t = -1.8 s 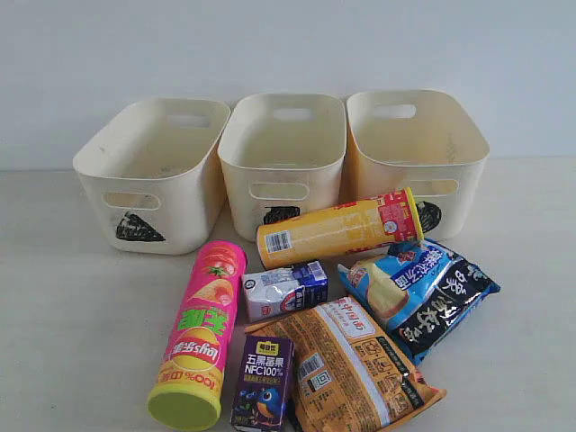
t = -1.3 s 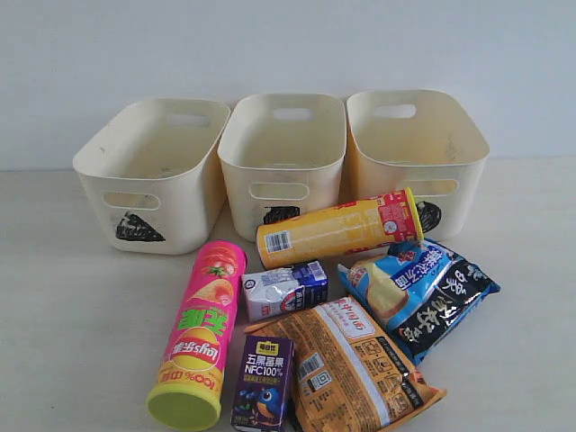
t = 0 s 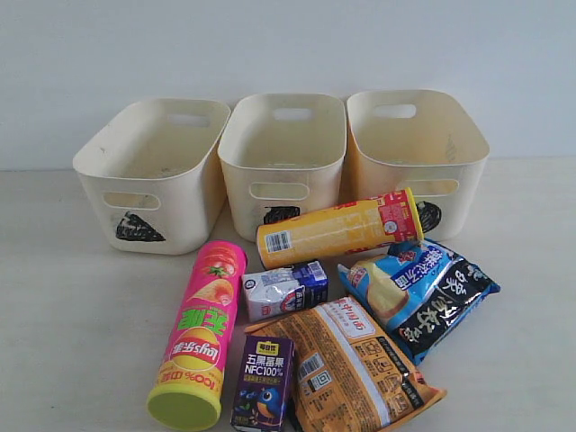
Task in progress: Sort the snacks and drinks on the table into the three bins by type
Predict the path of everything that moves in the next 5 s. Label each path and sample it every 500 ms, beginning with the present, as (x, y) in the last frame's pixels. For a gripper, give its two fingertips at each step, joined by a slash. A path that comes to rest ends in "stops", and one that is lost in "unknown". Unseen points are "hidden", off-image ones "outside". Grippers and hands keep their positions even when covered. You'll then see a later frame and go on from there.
blue and black noodle bag: (419, 295) (419, 295) (419, 295) (419, 295) (418, 295) (415, 294) (409, 293) (394, 287) (399, 292) (428, 259) (429, 210)
pink Lay's chip can: (201, 335) (201, 335) (201, 335) (201, 335) (201, 335) (201, 335) (200, 335) (188, 335) (192, 335) (176, 335) (161, 335)
yellow chip can: (339, 229) (339, 229) (339, 229) (339, 229) (339, 229) (336, 228) (329, 228) (314, 229) (314, 231) (301, 232) (297, 244)
robot's right gripper: outside (488, 239)/(488, 239) outside outside (464, 281)/(482, 332) (433, 263)/(454, 318) (432, 262)/(459, 309) (418, 290)/(425, 299) (430, 283)/(433, 286) (452, 234)/(455, 235) (452, 201)/(455, 203)

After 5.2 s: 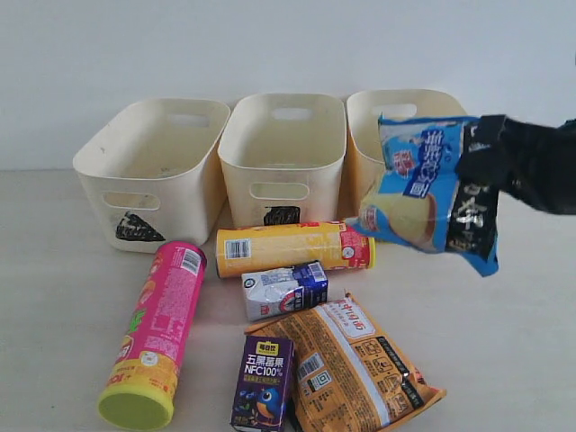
blue and black noodle bag: (429, 191) (449, 106) (445, 105) (432, 157) stops
pink Lay's chip can: (156, 335) (167, 335) (172, 335) stops
robot's right gripper: (465, 160)/(468, 162) (510, 30)/(513, 32) (464, 54)/(466, 54) (452, 22)/(497, 34) (477, 56)/(477, 56) (516, 108)/(516, 108) (560, 230)/(560, 230) (448, 301)/(448, 301) (416, 326)/(419, 328) (396, 318)/(447, 348) (383, 338)/(430, 373)

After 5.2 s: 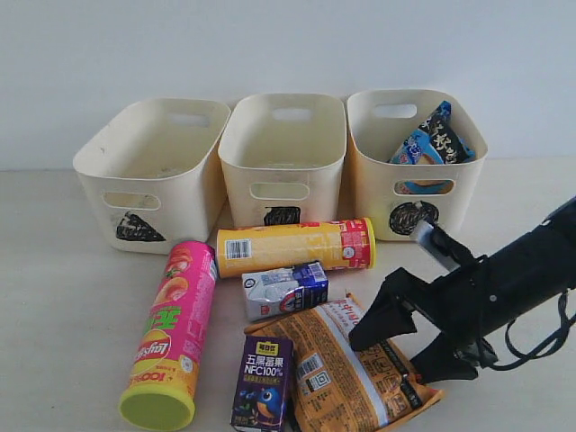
orange noodle bag: (345, 370) (319, 374) (346, 354) (387, 244) (428, 112) (440, 86) (452, 59) (430, 126) (418, 166) stops
purple juice carton: (263, 384) (232, 383) (236, 385) stops
robot's right gripper: (357, 348)/(405, 381) (348, 384)/(366, 395) (374, 360)/(389, 368) (387, 281)/(402, 286) (461, 121)/(482, 124) (514, 14)/(536, 16) (467, 75)/(486, 76) (428, 106)/(481, 110) (456, 85)/(459, 86) (455, 150)/(455, 150) (561, 42)/(561, 42)

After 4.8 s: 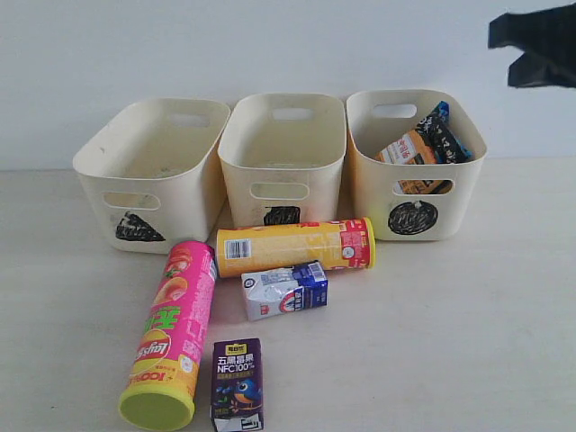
robot's left gripper: outside outside outside outside outside outside outside outside (40, 226)/(109, 224) (110, 267)/(174, 259) (136, 305)/(195, 296)
robot's right gripper: (512, 75)/(512, 75) outside outside outside outside outside outside outside outside outside outside

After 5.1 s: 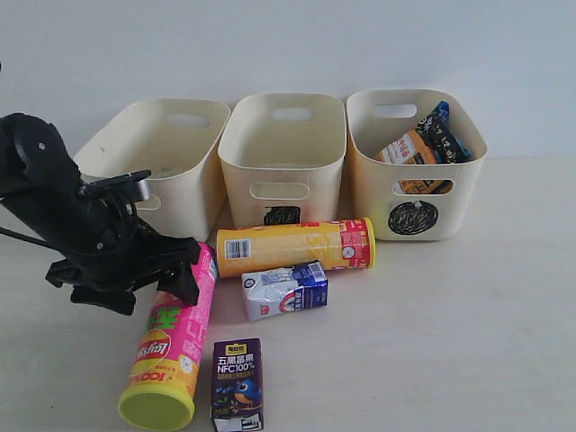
pink Lay's chip can: (172, 335) (181, 336) (154, 339) (147, 333) (140, 326) (113, 252) (97, 144) (109, 103) (122, 62) (152, 121) (173, 184)
robot's left gripper: (137, 307)/(196, 298) (159, 312)/(217, 310) (137, 332)/(196, 333) (142, 330)/(194, 329) (132, 319)/(186, 318) (107, 247)/(166, 245) (90, 141)/(151, 142) (83, 72)/(141, 71) (105, 44)/(157, 45) (134, 115)/(179, 119) (148, 135)/(201, 129)

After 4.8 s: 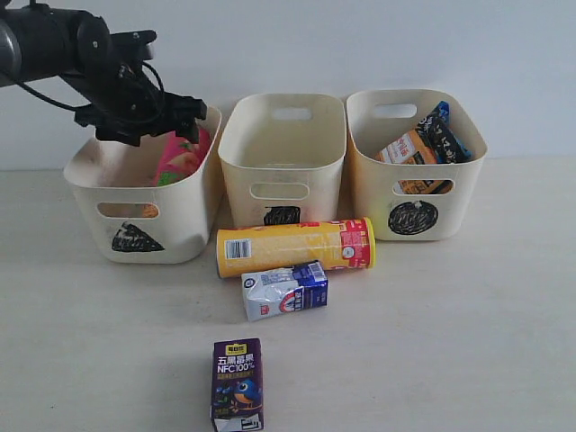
pink Lay's chip can: (174, 179) (171, 192) stops
purple juice carton: (238, 385) (238, 385) (238, 385) (238, 385) (238, 385) (238, 385) (238, 385) (238, 385) (238, 385) (240, 375) (253, 324)
robot's left gripper: (144, 141)/(198, 139) (144, 103)/(189, 98) (121, 10)/(124, 9) (76, 33)/(80, 33) (85, 201)/(88, 200) (168, 304)/(169, 304) (195, 368)/(222, 391) (178, 369)/(240, 383) (197, 375)/(260, 392) (211, 382)/(283, 401) (228, 369)/(268, 383)

